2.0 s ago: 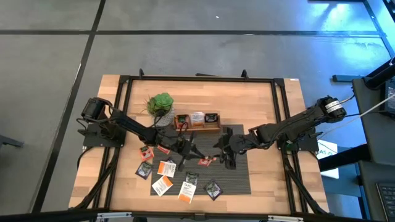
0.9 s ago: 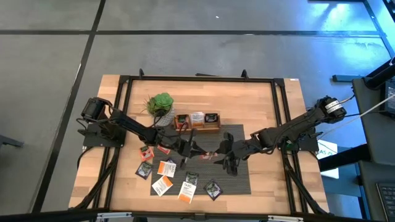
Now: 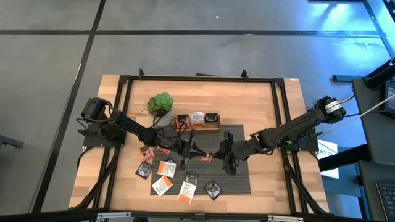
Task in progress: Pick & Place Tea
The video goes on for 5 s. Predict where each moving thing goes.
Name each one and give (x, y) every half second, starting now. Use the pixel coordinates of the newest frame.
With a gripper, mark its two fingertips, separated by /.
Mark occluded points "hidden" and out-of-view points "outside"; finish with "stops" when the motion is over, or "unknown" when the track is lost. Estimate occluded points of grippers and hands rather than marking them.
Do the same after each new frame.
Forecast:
red tea packet: (207, 157) (207, 160) (197, 140) (185, 125) (179, 124) (181, 122) stops
robot's left gripper: (207, 155)/(207, 155) (200, 158)/(200, 158) (186, 162)/(186, 162) (167, 162)/(167, 162) (163, 163)/(163, 164) (163, 163)/(163, 164) (170, 170)/(170, 170) (181, 184)/(181, 185) (189, 191)/(189, 192) (189, 186)/(189, 186) (190, 183)/(189, 184)
robot's right gripper: (213, 158)/(213, 157) (213, 156)/(213, 156) (204, 138)/(204, 138) (190, 124)/(190, 124) (186, 123)/(186, 123) (187, 122)/(188, 117) (194, 147)/(194, 141) (199, 168)/(198, 162) (196, 174)/(196, 168) (197, 175)/(198, 171) (197, 179)/(198, 175)

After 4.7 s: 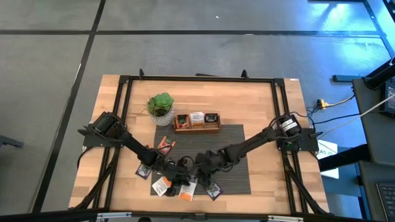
robot's left gripper: (189, 185)/(189, 185) (189, 182)/(189, 183) (189, 182)/(189, 182) (189, 181)/(189, 182) (190, 181)/(189, 182) (190, 181)/(190, 182) (188, 186)/(188, 186) (189, 194)/(189, 194) stops

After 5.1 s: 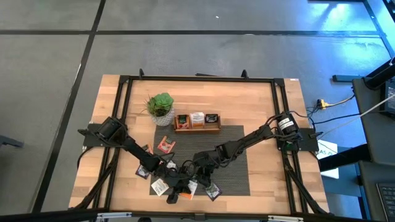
black tea packet: (191, 176) (191, 176) (198, 155) (208, 125) (209, 123) (210, 120) stops
robot's left gripper: (190, 192)/(190, 192) (190, 193)/(190, 193) (182, 183)/(181, 183) (173, 174)/(173, 174) (174, 173)/(174, 173) (176, 170)/(176, 171) (186, 175)/(186, 175) (202, 192)/(201, 192) (208, 185)/(208, 185) stops
robot's right gripper: (196, 180)/(197, 176) (196, 177)/(196, 177) (204, 153)/(204, 153) (214, 122)/(214, 122) (216, 116)/(216, 116) (216, 117)/(217, 114) (213, 148)/(213, 142) (215, 178)/(214, 172) (217, 196)/(215, 190) stops

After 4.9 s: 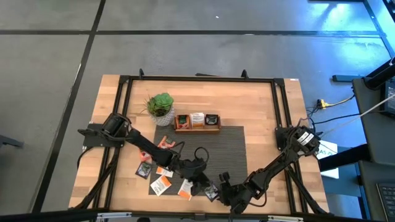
black tea packet: (212, 192) (212, 192) (211, 191) (211, 190) (211, 190) (210, 188) (210, 184) (201, 164) (200, 147) (201, 145) (203, 147)
robot's left gripper: (209, 182)/(210, 186) (207, 181)/(209, 184) (204, 182)/(206, 186) (205, 185)/(206, 187) (204, 185)/(206, 187) (207, 186)/(207, 186) (209, 184)/(209, 184) (199, 165)/(199, 165) (195, 150)/(195, 150) (196, 145)/(196, 145) (197, 153)/(197, 153)
robot's right gripper: (218, 198)/(216, 192) (219, 198)/(217, 192) (218, 197)/(216, 191) (217, 196)/(215, 190) (214, 191)/(213, 185) (214, 192)/(213, 186) (214, 193)/(213, 187) (219, 188)/(216, 180) (211, 155)/(212, 148) (203, 152)/(203, 144) (199, 154)/(199, 147)

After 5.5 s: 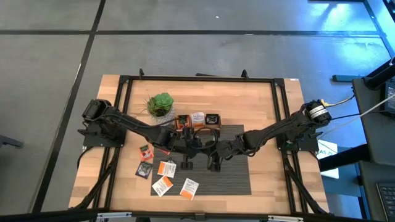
black tea packet: (204, 148) (204, 148) (210, 141) (211, 129) (212, 120) stops
robot's left gripper: (198, 150)/(198, 150) (198, 150)/(198, 151) (193, 154)/(192, 159) (178, 179)/(174, 184) (174, 184)/(170, 189) (175, 183)/(171, 188) (180, 168)/(178, 173) (185, 189)/(182, 194) (185, 202)/(182, 206) (186, 195)/(185, 200) (187, 194)/(185, 199)
robot's right gripper: (199, 152)/(199, 151) (202, 149)/(202, 149) (211, 140)/(211, 140) (215, 119)/(215, 119) (213, 118)/(213, 118) (213, 117)/(214, 115) (213, 116)/(215, 111) (210, 150)/(209, 145) (200, 176)/(200, 171) (195, 183)/(195, 178) (196, 186)/(197, 182)

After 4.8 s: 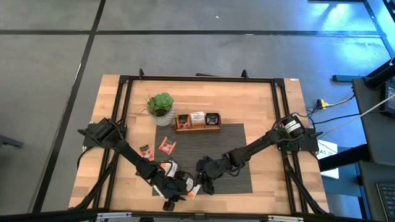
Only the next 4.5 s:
white and orange tea packet: (191, 189) (191, 189) (192, 188) (192, 188) (195, 170) (198, 130) (197, 118) stops
robot's left gripper: (187, 194)/(185, 199) (187, 194)/(186, 198) (188, 193)/(187, 198) (187, 194)/(185, 199) (183, 192)/(181, 197) (182, 184)/(180, 189) (183, 174)/(181, 179) (183, 172)/(181, 176) (182, 172)/(181, 176) (173, 174)/(173, 178)
robot's right gripper: (195, 184)/(196, 179) (197, 189)/(197, 184) (197, 187)/(197, 184) (197, 185)/(197, 185) (199, 173)/(199, 173) (205, 126)/(205, 126) (203, 114)/(203, 114) (201, 114)/(201, 113) (201, 115)/(201, 112) (196, 128)/(196, 122)

